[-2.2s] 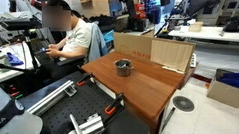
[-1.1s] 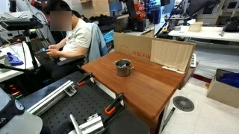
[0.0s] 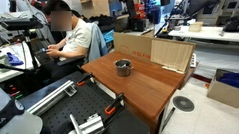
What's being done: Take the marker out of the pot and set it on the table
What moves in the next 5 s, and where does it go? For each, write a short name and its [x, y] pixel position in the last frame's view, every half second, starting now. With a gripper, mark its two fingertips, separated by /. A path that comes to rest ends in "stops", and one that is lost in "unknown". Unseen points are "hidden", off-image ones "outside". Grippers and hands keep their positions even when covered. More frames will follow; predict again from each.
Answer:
gripper: [166, 5]/[135, 16] [166, 5]/[135, 16] [166, 5]/[135, 16] [166, 5]/[135, 16] [139, 30]/[121, 29] [118, 40]/[113, 32] [123, 38]/[124, 28] [123, 38]/[125, 27] [116, 47]/[122, 37] [121, 52]/[130, 41] [122, 66]/[131, 56]

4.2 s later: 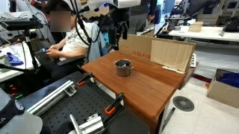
black and white marker: [125, 67] [125, 67] [125, 67] [125, 67] [125, 67] [124, 67] [124, 66] [126, 62] [128, 51] [131, 36] [132, 41]
gripper: [117, 50]/[124, 40] [121, 57]/[130, 46] [124, 70]/[133, 60] [123, 66]/[131, 56] [121, 66]/[130, 56] [123, 68]/[129, 62] [125, 66]/[127, 64] [126, 65]/[127, 63] [127, 50]/[129, 48] [131, 33]/[133, 31] [130, 41]/[133, 38]

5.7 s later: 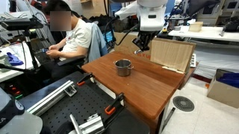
black and white marker: [142, 50] [147, 61] [151, 69] [155, 70] stops
gripper: [142, 50]/[145, 48] [147, 60]/[149, 59] [153, 72]/[155, 70] [156, 73]/[160, 71] [154, 72]/[163, 66] [154, 60]/[165, 52] [149, 50]/[160, 41] stops

